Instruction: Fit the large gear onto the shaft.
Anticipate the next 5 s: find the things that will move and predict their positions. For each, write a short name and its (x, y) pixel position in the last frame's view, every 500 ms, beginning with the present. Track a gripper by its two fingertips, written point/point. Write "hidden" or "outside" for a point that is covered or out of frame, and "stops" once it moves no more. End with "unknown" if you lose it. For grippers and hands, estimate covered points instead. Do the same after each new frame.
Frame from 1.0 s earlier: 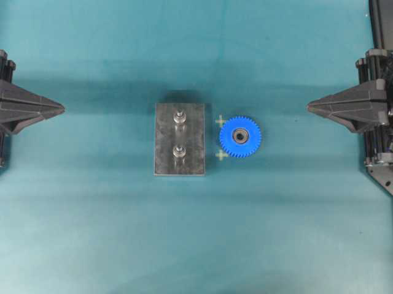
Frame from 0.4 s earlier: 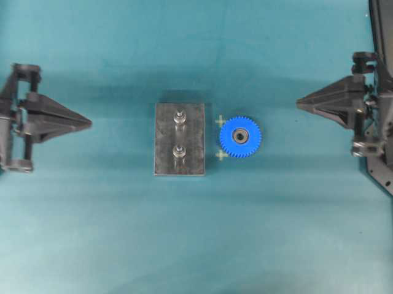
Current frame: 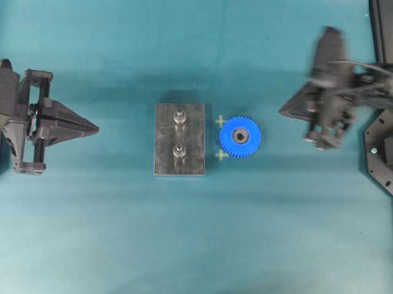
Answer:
large blue gear: (240, 137) (240, 137) (240, 137) (240, 137) (240, 137) (238, 134) (221, 123) (189, 110) (181, 111) stops
left gripper: (99, 128)/(99, 130) (96, 130)/(96, 132) (93, 128)/(93, 130) (90, 128)/(90, 131) (90, 129)/(90, 131) (89, 128)/(89, 131) (87, 128)/(87, 130) (84, 128)/(84, 131) (82, 129)/(82, 132) (81, 128)/(81, 131) (79, 128)/(79, 130)
right gripper: (279, 110)/(279, 113) (257, 113)/(257, 117) (244, 121)/(240, 134) (243, 122)/(239, 135) (242, 122)/(238, 136) (240, 120)/(236, 134) (224, 109)/(220, 122) (192, 96)/(188, 110) (185, 97)/(181, 110) stops

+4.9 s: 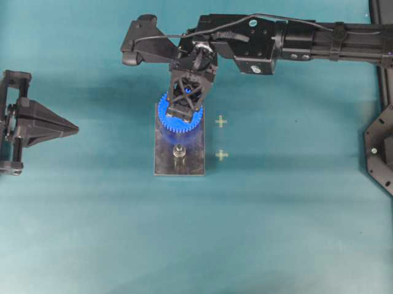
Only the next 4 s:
left gripper: (79, 128)/(79, 130) (79, 128)/(79, 130) (79, 128)/(79, 130) (79, 128)/(79, 130) (79, 128)/(79, 130) (78, 128)/(78, 130) (74, 126)/(74, 129) (70, 125)/(70, 127) (65, 121)/(65, 123)
right gripper: (184, 97)/(180, 110) (184, 95)/(180, 109) (184, 95)/(180, 109) (184, 96)/(181, 110) (184, 96)/(180, 110) (186, 96)/(182, 114) (213, 101)/(210, 122) (240, 106)/(237, 129) (246, 108)/(243, 131)

